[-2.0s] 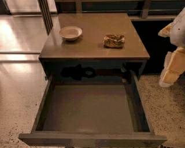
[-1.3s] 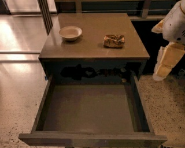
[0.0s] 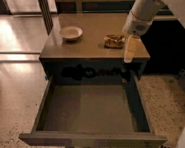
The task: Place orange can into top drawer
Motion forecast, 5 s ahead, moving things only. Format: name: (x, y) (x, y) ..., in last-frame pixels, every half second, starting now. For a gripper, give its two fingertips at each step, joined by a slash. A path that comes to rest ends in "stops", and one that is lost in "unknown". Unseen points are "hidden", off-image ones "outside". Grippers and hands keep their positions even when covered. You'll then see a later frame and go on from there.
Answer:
robot gripper: (127, 62)/(123, 31) (124, 59)/(121, 30) (124, 57)/(121, 28) (120, 53)/(117, 26) (116, 53)/(113, 27) (115, 53)/(112, 28) (112, 55)/(110, 31) (110, 53)/(108, 35) (110, 52)/(108, 36) (109, 50)/(108, 37) (109, 47)/(108, 34)

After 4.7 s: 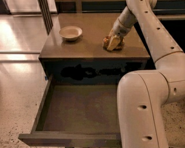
orange can: (114, 43) (113, 38) (115, 37) (118, 38) (118, 45) (118, 56) (115, 71) (113, 84) (111, 88) (108, 95) (106, 101)
robot gripper: (109, 50)/(108, 38) (109, 45)/(108, 32) (110, 45)/(109, 30) (112, 46)/(111, 30) (112, 54)/(111, 38) (112, 64)/(110, 48) (109, 79)/(109, 64) (106, 91)/(107, 76) (104, 95)/(105, 81) (102, 101)/(103, 87) (99, 107)/(101, 94)

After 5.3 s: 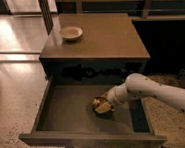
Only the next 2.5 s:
robot gripper: (97, 111)/(99, 99) (97, 111)/(100, 98) (97, 111)/(100, 98) (98, 114)/(104, 93) (98, 117)/(108, 88) (99, 116)/(109, 87)

